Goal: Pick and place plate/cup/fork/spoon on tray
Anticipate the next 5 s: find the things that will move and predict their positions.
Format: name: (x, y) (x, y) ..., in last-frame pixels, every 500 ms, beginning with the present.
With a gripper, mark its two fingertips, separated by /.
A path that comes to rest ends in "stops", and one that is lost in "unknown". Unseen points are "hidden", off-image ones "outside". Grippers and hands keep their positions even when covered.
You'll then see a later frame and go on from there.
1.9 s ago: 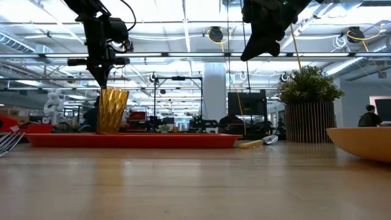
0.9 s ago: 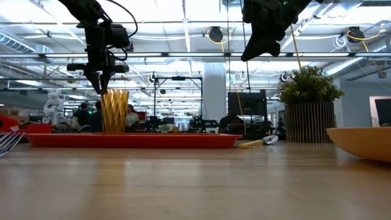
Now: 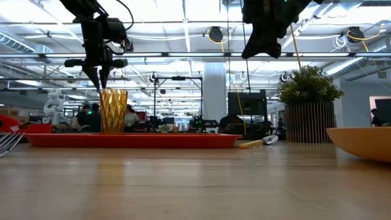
orange plate: (378, 143) (378, 143) (378, 143) (378, 143) (378, 143) (378, 143) (378, 143) (378, 138) (375, 139) (325, 103) (245, 14)
robot's left gripper: (99, 89)/(104, 89) (98, 72)/(103, 71) (108, 42)/(112, 39) (141, 11)/(142, 9) (153, 2)/outside outside outside outside outside outside outside
robot's right gripper: (243, 56)/(243, 56) (245, 56)/(245, 56) (287, 60)/(287, 60) (357, 47)/(360, 57) outside/(376, 90) outside/(381, 121) outside/(386, 137) outside outside (373, 88)/(373, 88) (281, 46)/(281, 46)

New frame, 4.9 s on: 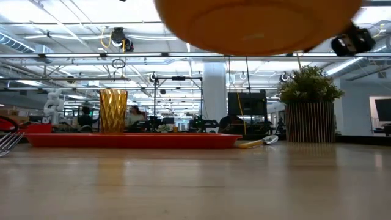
orange plate: (258, 13) (191, 16) (134, 25) (131, 62) (144, 97) (141, 108) (139, 118) (139, 128) (138, 129) (138, 130) (136, 133)
robot's right gripper: (302, 48)/(302, 48) (229, 46)/(229, 46) (181, 54)/(181, 54) (174, 91)/(174, 91) (191, 106)/(191, 106) (184, 121)/(184, 121) (182, 126)/(182, 126) (183, 127)/(185, 128) (181, 125)/(183, 127) (175, 115)/(187, 126) (192, 76)/(206, 90)

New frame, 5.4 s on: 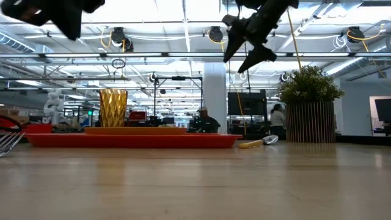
fork with red handle: (6, 145) (6, 145) (6, 145) (6, 145) (8, 146) (14, 135) (18, 105) (100, 63) (157, 39) (182, 30) (190, 22)
robot's left gripper: (74, 41)/(77, 39) outside outside outside outside outside (45, 111)/(48, 111) (114, 64)/(114, 64) (163, 43)/(163, 43) (178, 35)/(178, 35) (188, 22)/(188, 22)
robot's right gripper: (224, 62)/(238, 72) (244, 57)/(255, 66) (248, 52)/(258, 61) (252, 48)/(261, 59) (253, 40)/(262, 53) (250, 35)/(260, 50) (239, 28)/(249, 45) (227, 25)/(238, 43) (217, 30)/(228, 53) (209, 1)/(213, 34) outside/(202, 36)

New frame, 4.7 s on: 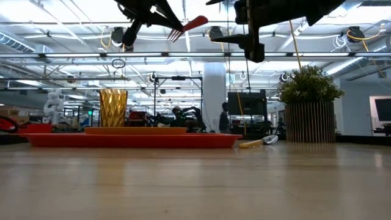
fork with red handle: (187, 28) (192, 19) (196, 11) (196, 3) hidden hidden hidden hidden hidden hidden hidden
robot's left gripper: (184, 28)/(184, 28) (189, 19)/(189, 19) (192, 9)/(192, 7) (194, 9)/outside outside outside outside outside outside outside outside
robot's right gripper: (207, 4)/(212, 37) (193, 8)/(196, 38) (195, 10)/(195, 12) outside outside outside outside outside outside outside outside

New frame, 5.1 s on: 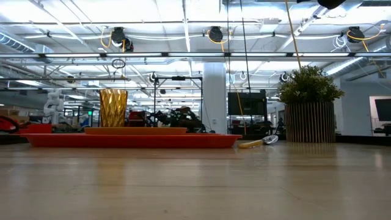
fork with red handle: hidden hidden hidden (178, 35) (181, 41) (193, 41) (208, 39) (211, 43) (211, 44) (214, 48) (216, 51)
robot's left gripper: outside outside (156, 16)/(156, 16) (128, 40)/(128, 40) (143, 29)/(143, 29) (148, 39)/(148, 39) (164, 37)/(164, 37) (166, 38)/(166, 38) (166, 39)/(166, 38) (166, 33)/(174, 15) (150, 7)/outside
robot's right gripper: outside outside outside/(222, 30) outside/(210, 30) outside/(204, 3) (200, 21)/(197, 26) (199, 38)/(195, 38) (203, 49)/(201, 49) (203, 49)/(202, 49) (207, 52)/(207, 53) (202, 57)/(204, 59)

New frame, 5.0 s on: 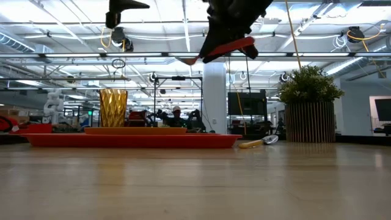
fork with red handle: (216, 51) (208, 60) (193, 68) (189, 87) (196, 112) (197, 120) (199, 123) (197, 126) (197, 126) (195, 135) (195, 135)
robot's left gripper: (150, 7)/outside (138, 15)/(140, 5) (138, 16)/(141, 7) (138, 17)/(141, 7) (138, 17)/(140, 7) (138, 15)/(140, 5) stops
robot's right gripper: (202, 57)/(204, 59) (197, 66)/(199, 69) (184, 72)/(185, 75) (191, 87)/(192, 88) (193, 116)/(195, 117) (193, 124)/(196, 125) (195, 129)/(198, 130) (192, 133)/(195, 135) (192, 134)/(195, 136) (189, 133)/(198, 137) (193, 115)/(202, 120)

